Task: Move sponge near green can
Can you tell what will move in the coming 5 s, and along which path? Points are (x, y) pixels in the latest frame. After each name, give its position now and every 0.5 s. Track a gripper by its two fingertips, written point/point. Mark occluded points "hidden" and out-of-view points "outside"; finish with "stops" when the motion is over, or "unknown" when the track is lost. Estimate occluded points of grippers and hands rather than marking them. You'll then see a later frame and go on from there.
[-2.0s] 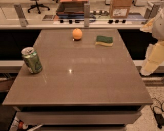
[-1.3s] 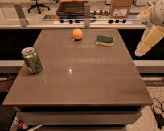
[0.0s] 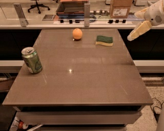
robot gripper: (129, 39)/(135, 14) (127, 42)/(133, 20) (125, 45)/(130, 25) (120, 47)/(126, 28) (116, 49)/(122, 31) (112, 50)/(118, 33) (109, 50)/(115, 33) (107, 49)/(113, 34) (105, 48)/(110, 35) (104, 47)/(107, 36) (104, 45)/(107, 36)

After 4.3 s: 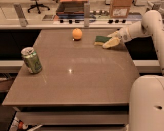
green and yellow sponge: (103, 41) (103, 41) (102, 41) (102, 40) (102, 41) (101, 40) (99, 39) (93, 42) (87, 49) (81, 57) (75, 60)
robot gripper: (104, 47)/(108, 36) (104, 46)/(107, 36) (104, 45)/(107, 36) (104, 45)/(107, 36) (104, 45)/(106, 36) (103, 44)/(104, 35) (101, 43)/(102, 33) (96, 47)/(97, 36) (89, 55)/(91, 42) (84, 63)/(85, 50) (78, 66)/(79, 53)

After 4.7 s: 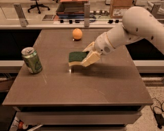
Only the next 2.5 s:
green and yellow sponge: (79, 59) (73, 61) (66, 63) (58, 65) (56, 65) (55, 65)
robot gripper: (82, 64)/(83, 52) (76, 66)/(77, 53) (69, 68)/(70, 55) (61, 71)/(63, 58) (59, 71)/(61, 59) (58, 71)/(60, 58)

